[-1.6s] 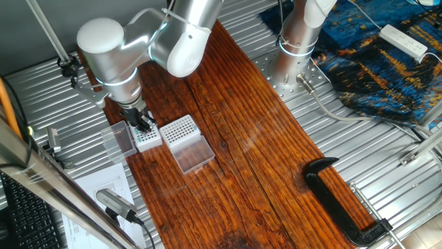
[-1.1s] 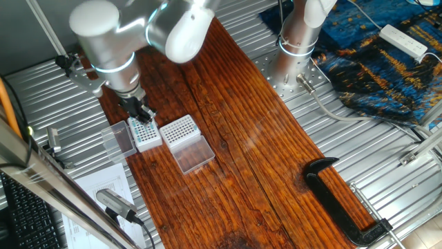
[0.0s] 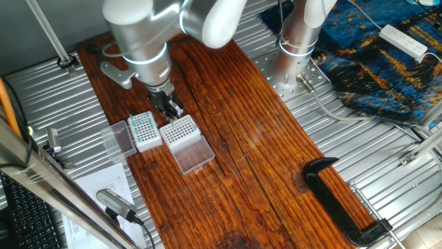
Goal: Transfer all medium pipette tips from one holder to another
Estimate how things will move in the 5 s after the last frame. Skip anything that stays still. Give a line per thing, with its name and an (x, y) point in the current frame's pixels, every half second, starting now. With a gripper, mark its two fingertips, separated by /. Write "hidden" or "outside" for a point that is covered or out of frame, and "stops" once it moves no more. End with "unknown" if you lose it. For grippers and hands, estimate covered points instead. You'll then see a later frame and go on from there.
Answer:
blue pipette tip: (174, 122) (178, 124) (182, 125) (186, 127) (189, 125) (189, 126) (189, 125) (189, 125) (188, 126) (188, 129) (188, 130)
gripper: (169, 119)/(168, 118) (178, 123)/(177, 122) (183, 125)/(182, 124) (185, 123)/(184, 122) stops

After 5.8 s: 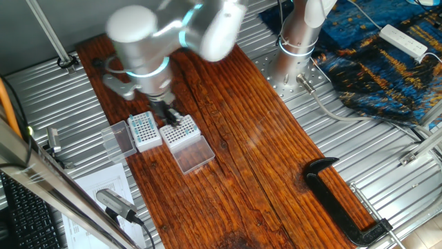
gripper: (173, 127)/(169, 124) (160, 130)/(156, 127) (157, 132)/(152, 129) (151, 132)/(146, 129) (152, 126)/(147, 124) (152, 127)/(147, 124) (152, 127)/(148, 125) (151, 126)/(149, 125) (151, 124)/(150, 124) (153, 119)/(151, 119) (157, 119)/(155, 118)

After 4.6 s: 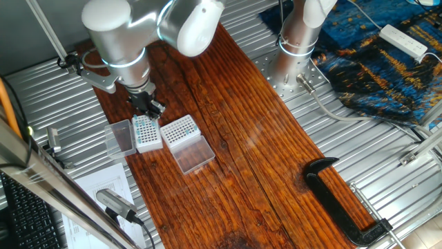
blue pipette tip: (157, 120) (160, 124) (169, 130) (173, 130) (178, 129) (179, 131) (180, 131) (180, 132) (180, 133) stops
gripper: (153, 119)/(152, 119) (157, 119)/(155, 118) (164, 129)/(162, 128) (169, 128)/(168, 127) (174, 127)/(173, 126) stops

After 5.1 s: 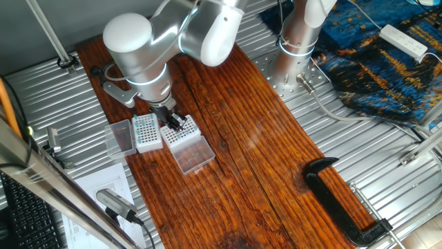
gripper: (175, 129)/(173, 128) (175, 129)/(173, 128) (175, 129)/(173, 128) (173, 128)/(168, 125) (155, 122)/(151, 119) (152, 124)/(151, 123) (149, 132)/(144, 129) (146, 135)/(141, 132) (142, 139)/(138, 136) stops

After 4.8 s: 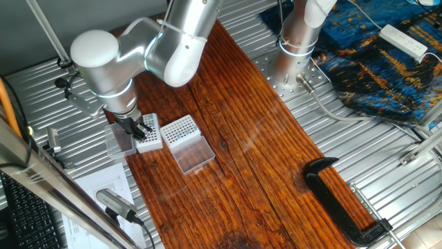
blue pipette tip: (140, 140) (140, 139) (140, 137) (141, 134) (145, 130) (157, 130) (166, 137) (169, 135) stops
gripper: (141, 141)/(137, 138) (139, 139)/(138, 138) (137, 135)/(136, 134) (138, 132)/(137, 131) (141, 128)/(140, 127) (152, 126)/(151, 125) (162, 134)/(161, 133) (165, 132)/(164, 131) stops

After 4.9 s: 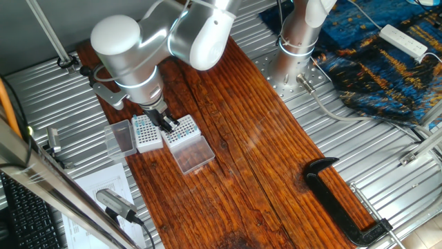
gripper: (168, 132)/(167, 131) (168, 132)/(167, 131) (170, 133)/(165, 130) (168, 132)/(164, 129) (158, 120)/(158, 120) (155, 118)/(155, 118) (153, 120)/(153, 120) (153, 119)/(153, 119) (153, 120)/(153, 120) (151, 122)/(151, 122) (149, 124)/(149, 124)

